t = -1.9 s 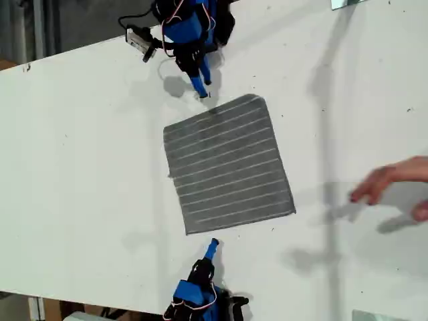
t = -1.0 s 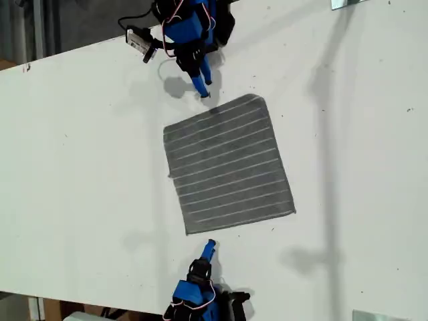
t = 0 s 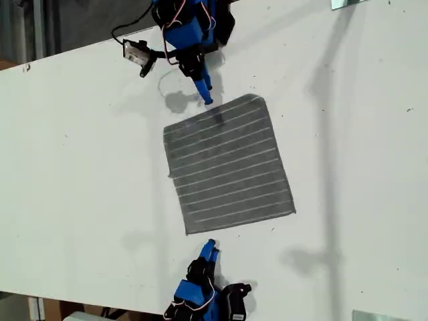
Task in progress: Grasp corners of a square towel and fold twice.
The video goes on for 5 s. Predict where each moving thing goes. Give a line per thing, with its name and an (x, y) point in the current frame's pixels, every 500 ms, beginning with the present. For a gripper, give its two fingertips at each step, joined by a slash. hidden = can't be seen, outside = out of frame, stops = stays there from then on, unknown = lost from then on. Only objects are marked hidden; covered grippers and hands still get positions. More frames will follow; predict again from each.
gray striped towel: (227, 165) (227, 165) (227, 165) (226, 165) (226, 165) (225, 165) (226, 165) (230, 167) (235, 170) (208, 172) (199, 175)
robot's left gripper: (217, 247)/(215, 242) (217, 247)/(216, 242) (218, 248)/(216, 242) (225, 251)/(226, 245) (267, 215)/(271, 206) (282, 210)/(287, 201) (294, 207)/(296, 203) (293, 207)/(293, 207) (277, 206)/(277, 206) (232, 207)/(232, 207) (205, 222)/(205, 222)
robot's right gripper: (207, 95)/(209, 84) (243, 83)/(236, 65) (244, 106)/(238, 95) (243, 111)/(243, 111) (245, 111)/(245, 111) (246, 112)/(246, 112) (247, 113)/(247, 113) (251, 115)/(251, 115) (237, 122)/(236, 121) (177, 131)/(177, 131) (169, 141)/(169, 141)

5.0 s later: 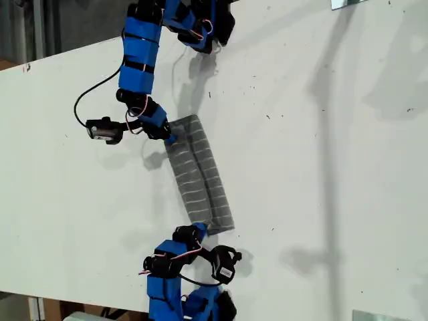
gray striped towel: (199, 175) (200, 176) (203, 176) (205, 177) (206, 177) (206, 177) (206, 176) (199, 146) (205, 126) (204, 115) (197, 125)
robot's left gripper: (205, 222)/(205, 222) (199, 231)/(199, 231) (212, 224)/(212, 224) (224, 220)/(224, 220) (229, 222)/(229, 214) (223, 236)/(221, 223) (225, 246)/(222, 234) (230, 254)/(226, 242) (232, 253)/(228, 243) (224, 249)/(222, 239) (224, 249)/(226, 242)
robot's right gripper: (169, 141)/(169, 141) (167, 147)/(167, 147) (182, 134)/(181, 134) (192, 132)/(192, 132) (193, 127)/(184, 111) (182, 122)/(172, 102) (186, 122)/(183, 115) (192, 100)/(192, 100) (206, 80)/(206, 79) (198, 77)/(198, 76) (176, 102)/(176, 101)

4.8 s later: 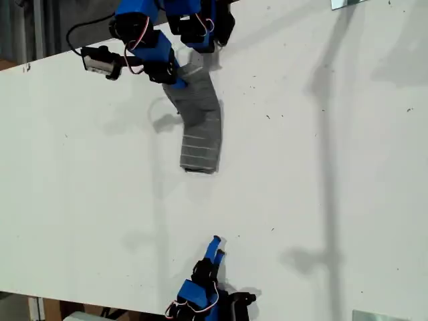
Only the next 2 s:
gray striped towel: (197, 117) (198, 136) (196, 148) stops
robot's right gripper: (180, 86)/(180, 86) (180, 128)/(180, 128) (179, 155)/(179, 155) (183, 170)/(178, 161) (173, 138)/(171, 123)

